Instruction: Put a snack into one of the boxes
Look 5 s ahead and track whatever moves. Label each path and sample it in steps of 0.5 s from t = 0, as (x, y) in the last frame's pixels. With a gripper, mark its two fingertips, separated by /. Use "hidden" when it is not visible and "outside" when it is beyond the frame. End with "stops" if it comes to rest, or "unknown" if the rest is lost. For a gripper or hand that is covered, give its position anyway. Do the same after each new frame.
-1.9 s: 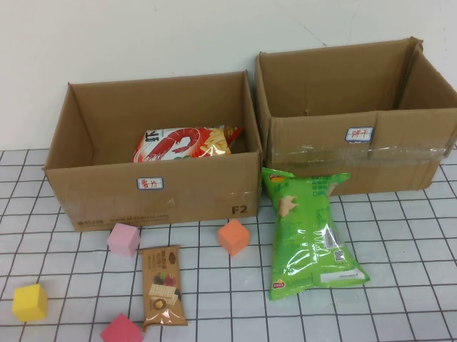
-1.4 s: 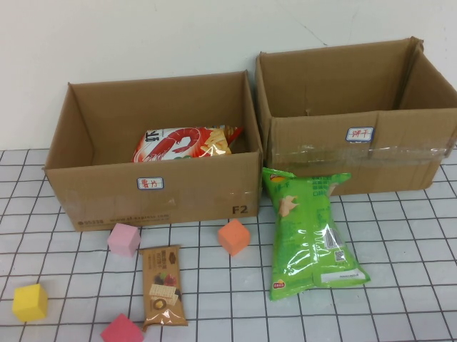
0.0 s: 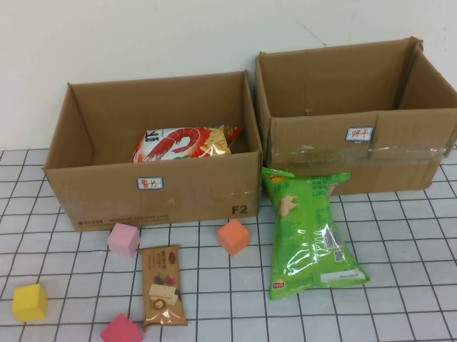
green chip bag: (311, 234) (311, 234) (311, 234) (310, 236) (305, 245) (307, 254) (288, 178) (234, 125) (185, 125) (179, 125) (179, 125)
cardboard box marked F2: (156, 151) (156, 151) (156, 151) (154, 151) (144, 154) (136, 155) stops
taped cardboard box: (354, 118) (354, 118) (354, 118) (353, 118) (349, 122) (346, 125) stops
robot's left gripper: outside outside outside outside outside outside outside outside outside (27, 294)/(27, 294) (134, 303)/(143, 303)
robot's right gripper: outside outside (367, 199)/(393, 182) (304, 197)/(330, 184) (301, 208)/(314, 202) (294, 235)/(300, 231) (299, 183)/(303, 174) (179, 73)/(183, 60) (162, 104)/(172, 69) (297, 38)/(298, 35) (421, 123)/(421, 122)

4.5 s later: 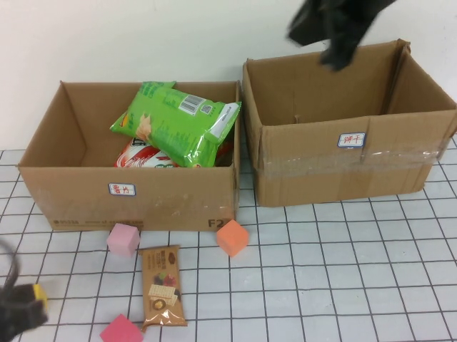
brown biscuit packet: (162, 286) (162, 286) (162, 286) (160, 287) (212, 299) (300, 97) hidden hidden hidden hidden hidden
robot's left gripper: (27, 294)/(27, 294) (134, 303)/(143, 303) (142, 302)/(184, 296) (145, 295)/(180, 295) (182, 314)/(214, 325) outside (286, 64)/(329, 85) (273, 80)/(274, 81) (288, 108)/(288, 108) (181, 180)/(181, 180) (147, 200)/(147, 200)
robot's right gripper: (297, 38)/(298, 35) (421, 123)/(421, 122) outside outside outside outside outside outside outside stops

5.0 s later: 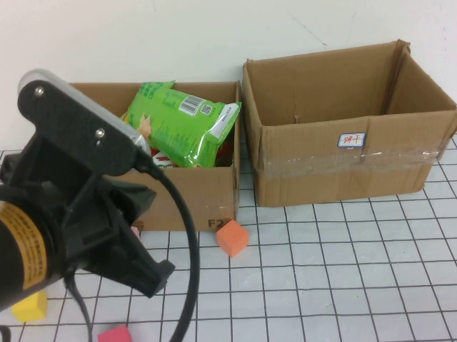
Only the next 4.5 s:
robot's left gripper: (148, 198)/(148, 198) (73, 180)/(73, 180) outside outside outside stops

